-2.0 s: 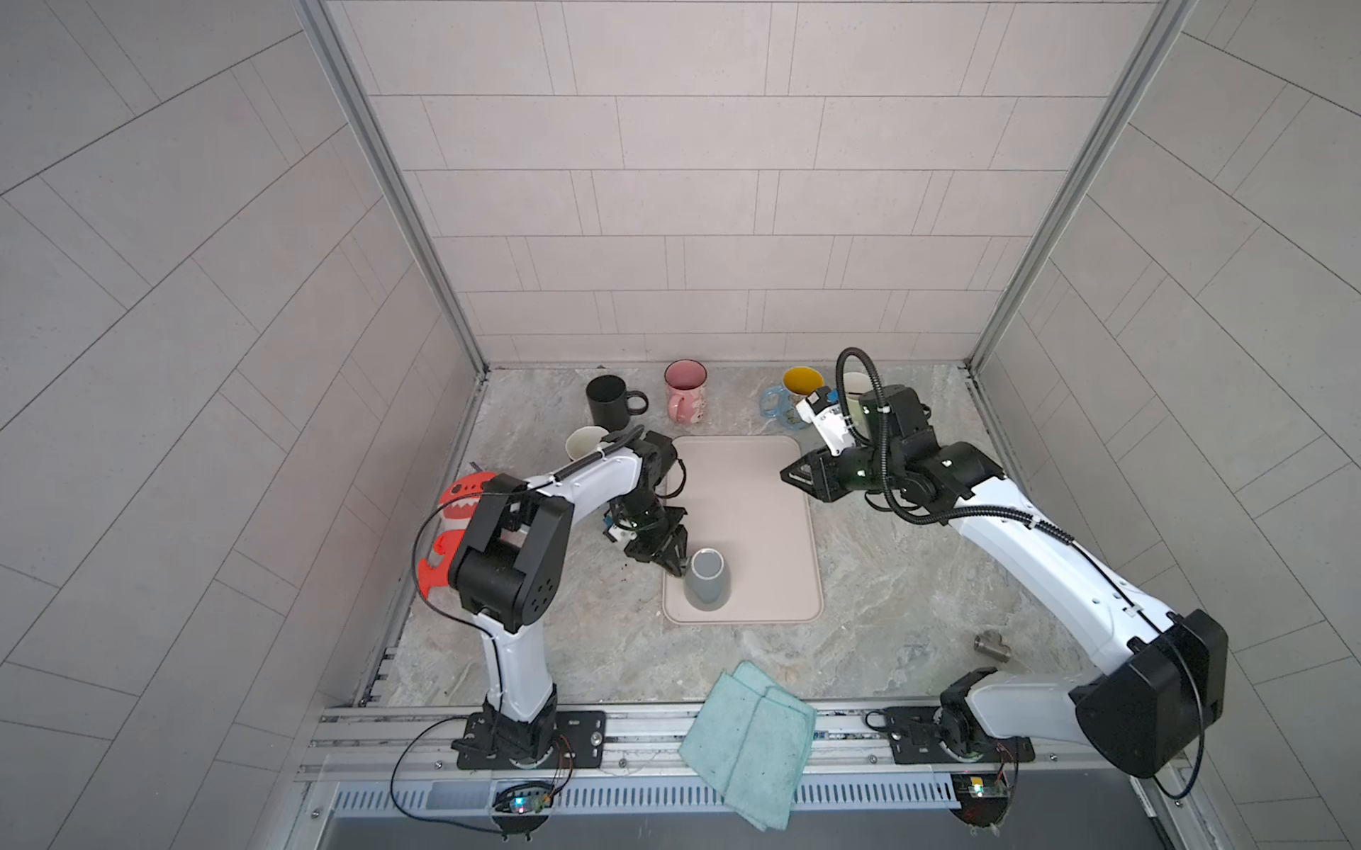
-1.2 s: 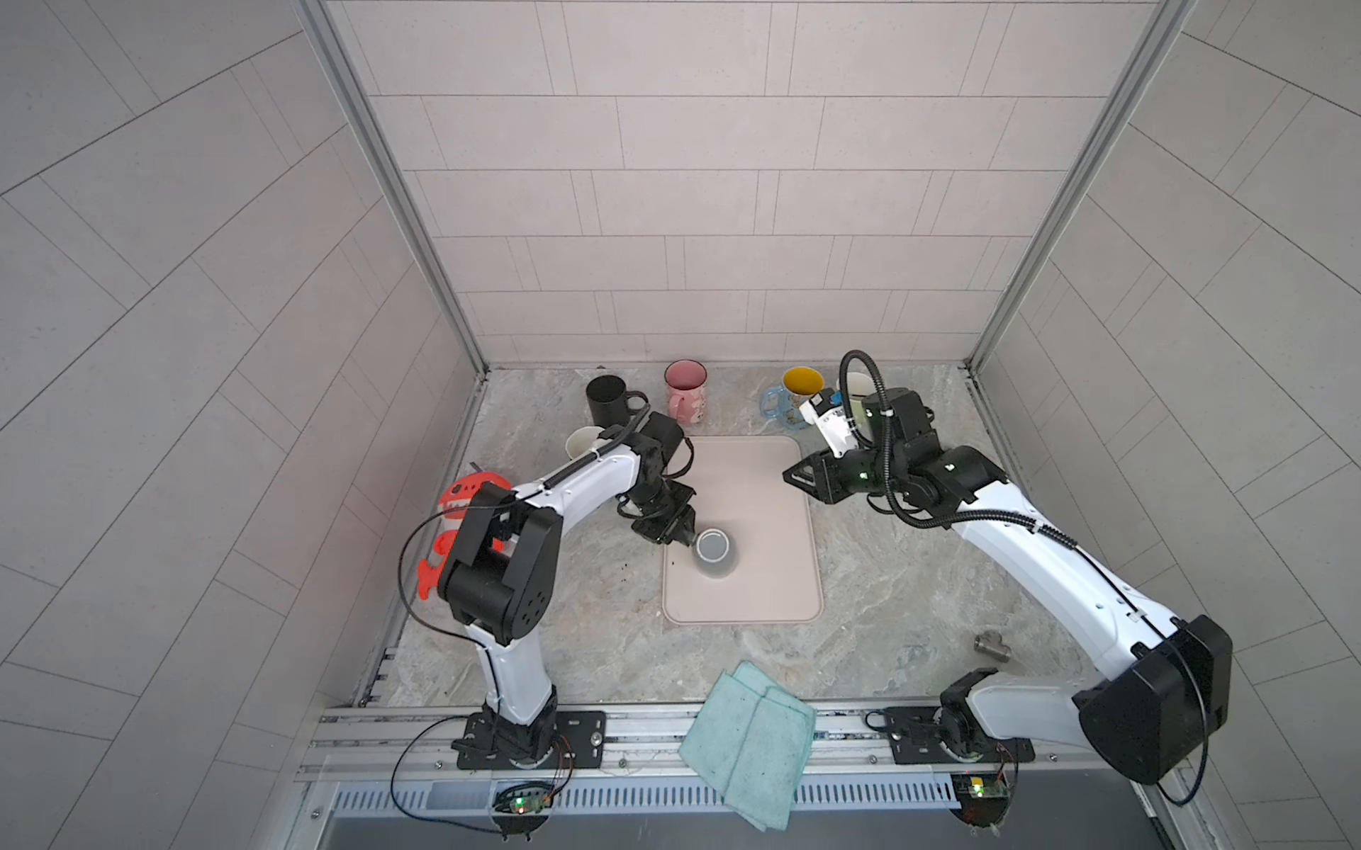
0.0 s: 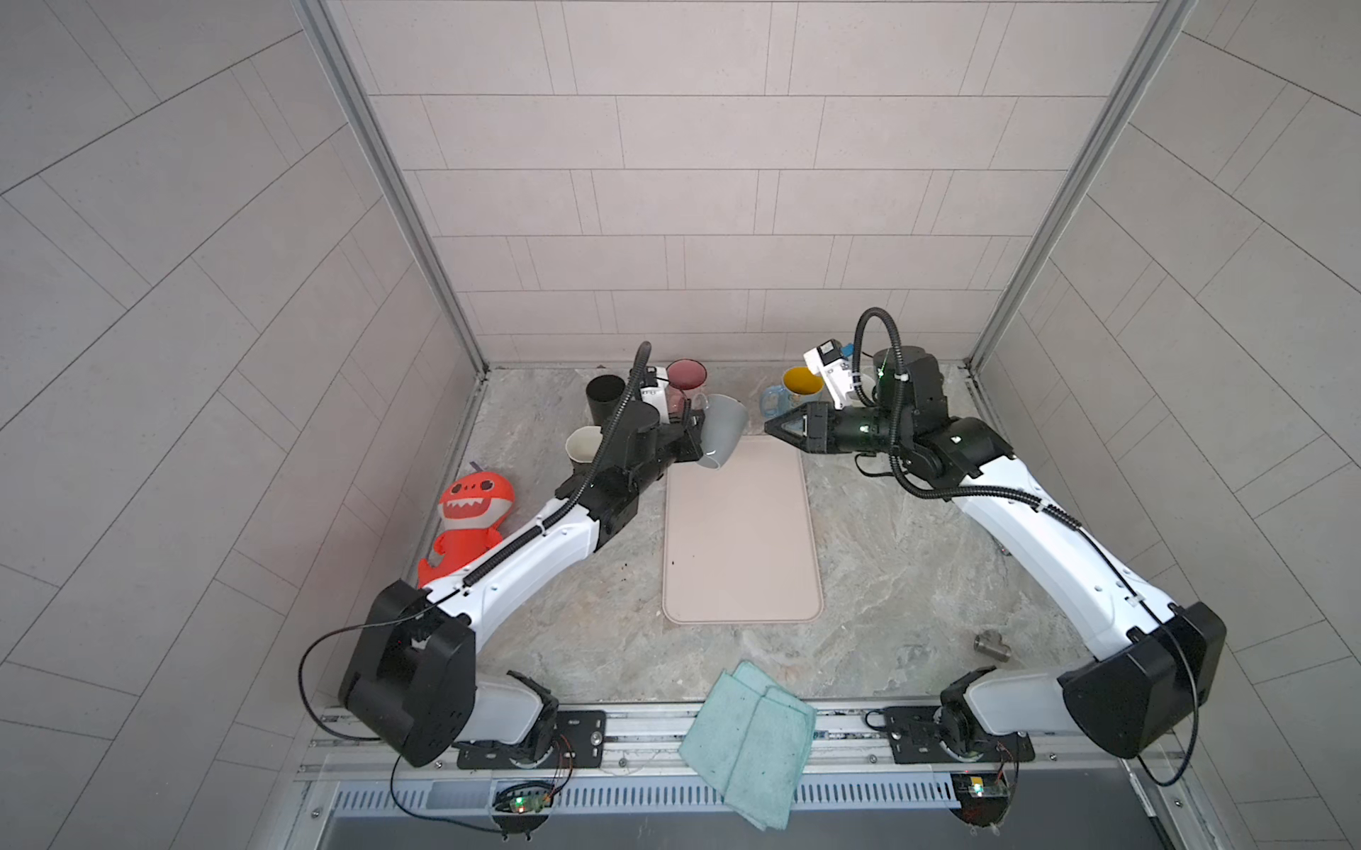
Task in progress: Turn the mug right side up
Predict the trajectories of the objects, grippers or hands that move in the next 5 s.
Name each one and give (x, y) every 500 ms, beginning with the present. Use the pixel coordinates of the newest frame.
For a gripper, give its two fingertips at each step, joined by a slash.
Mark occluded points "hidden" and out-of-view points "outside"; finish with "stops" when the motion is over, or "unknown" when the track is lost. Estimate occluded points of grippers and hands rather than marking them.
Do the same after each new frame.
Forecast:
grey mug: (721, 429) (742, 416) (745, 412) (746, 408) (751, 410) (751, 410) (748, 413) (747, 418) (742, 419) (736, 420) (731, 421)
left gripper: (700, 438)/(704, 425) (727, 421)/(732, 408) (732, 421)/(729, 411) (736, 419)/(727, 410) (740, 421)/(732, 412) (742, 421)/(734, 412) (741, 423)/(732, 415) (742, 428)/(732, 422) stops
right gripper: (763, 429)/(768, 421) (751, 404)/(753, 395) (745, 398)/(745, 388) (738, 395)/(740, 385) (734, 397)/(734, 385) (729, 397)/(732, 387) (731, 402)/(733, 393) (735, 410)/(737, 402) (739, 416)/(741, 407) stops

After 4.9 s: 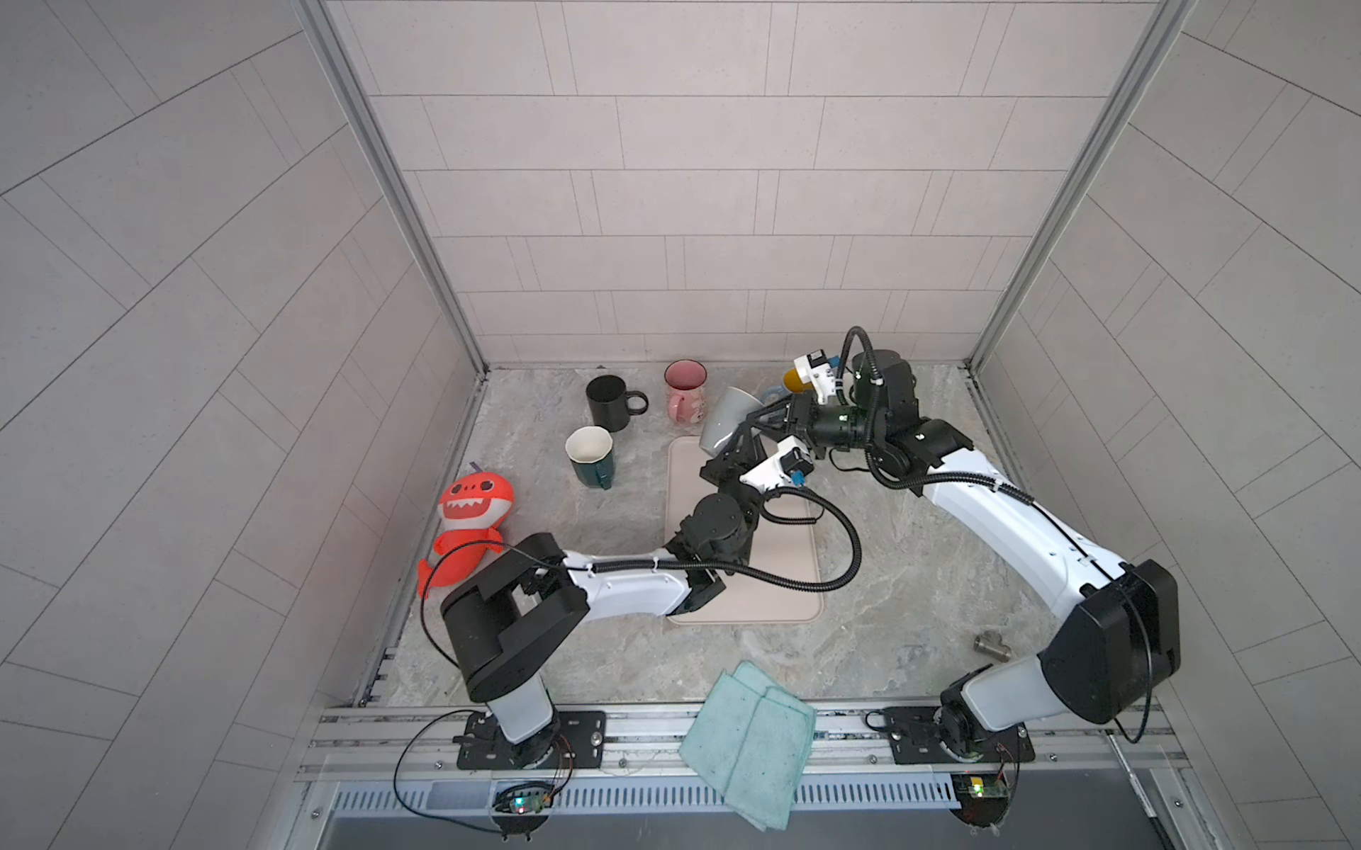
grey mug: (732, 421) (727, 421) (723, 421) (724, 425) (728, 429) (729, 457) (742, 464) (774, 467) (821, 461) (865, 457) (863, 455)
left gripper: (751, 431)/(740, 425) (750, 434)/(739, 427) (749, 436)/(738, 430) (751, 440)/(741, 433) (762, 444)/(749, 438) (808, 448)/(783, 448) (788, 436)/(770, 435) (746, 423)/(732, 419) (708, 412)/(691, 408) (663, 402)/(642, 399) (648, 406)/(614, 405)
right gripper: (746, 423)/(749, 414) (748, 424)/(750, 416) (749, 425)/(751, 417) (750, 428)/(752, 419) (752, 430)/(754, 422) (746, 453)/(751, 444) (760, 460)/(763, 452) (793, 463)/(795, 455) (829, 459)/(831, 448) (855, 476)/(861, 467) (852, 482)/(861, 474)

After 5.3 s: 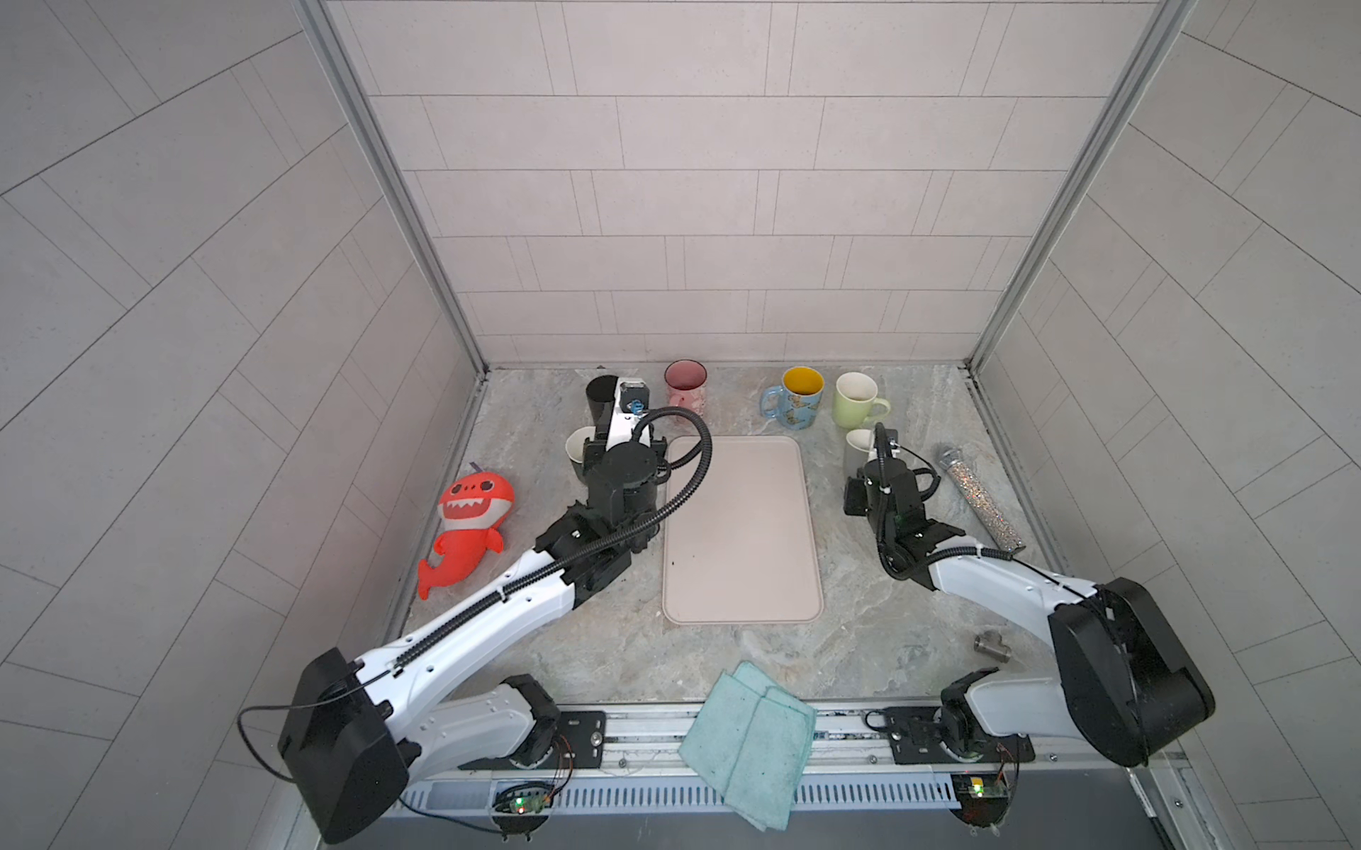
left gripper: (640, 408)/(600, 408) (634, 408)/(593, 408) (634, 408)/(593, 408) (625, 412)/(587, 412) (617, 423)/(573, 423) (582, 429)/(539, 431) (525, 439)/(485, 445) (507, 458)/(472, 469) (521, 467)/(487, 477) (546, 472)/(507, 479) (571, 477)/(530, 480)
right gripper: (851, 484)/(861, 478) (844, 493)/(855, 487) (838, 499)/(853, 493) (834, 506)/(853, 499) (822, 499)/(863, 499) (846, 489)/(888, 491) (901, 461)/(930, 456) (932, 448)/(942, 426) (922, 459)/(931, 435) (915, 464)/(927, 443) (910, 465)/(935, 458)

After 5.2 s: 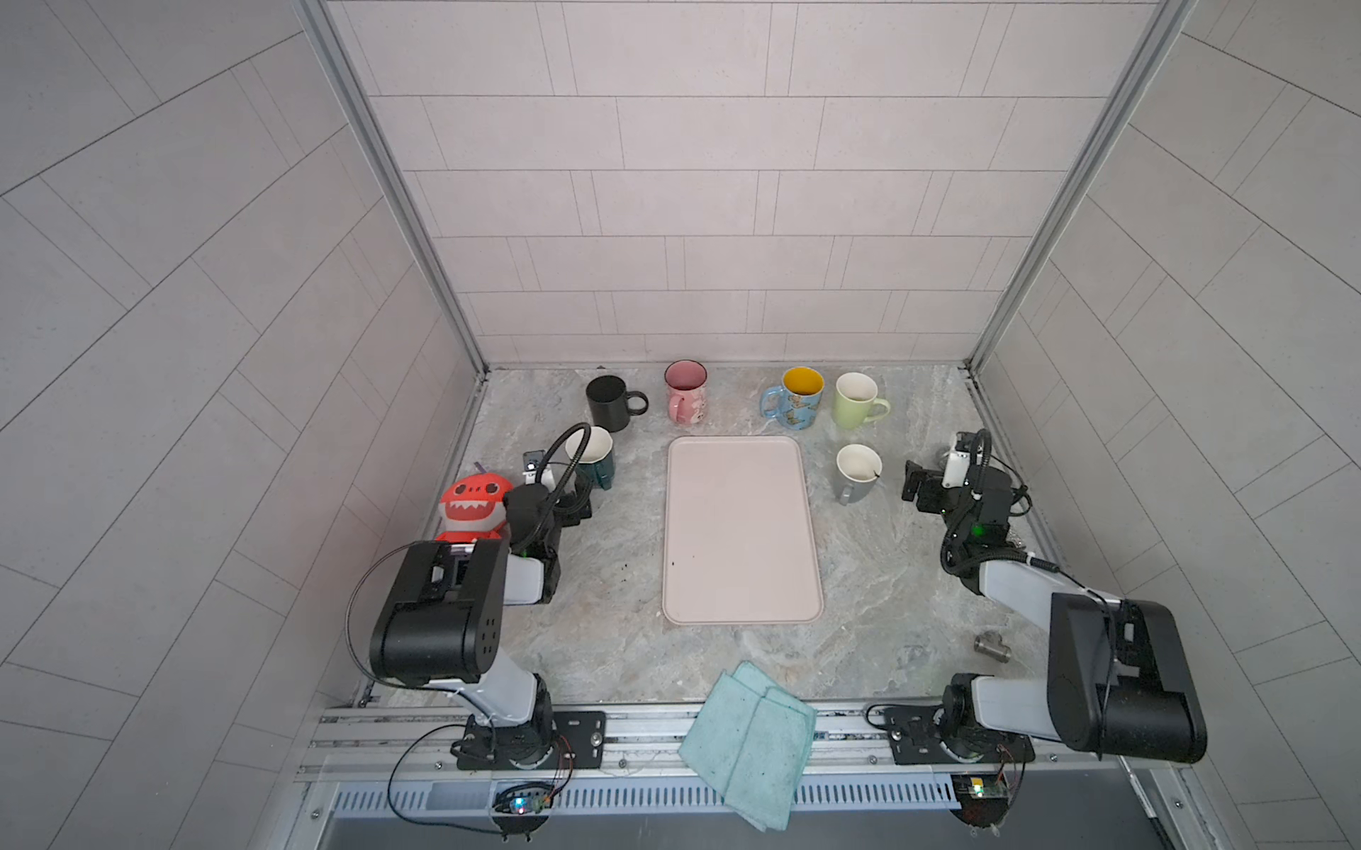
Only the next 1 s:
right gripper: (908, 465)/(938, 465) (893, 472)/(924, 472) (878, 478)/(910, 478)

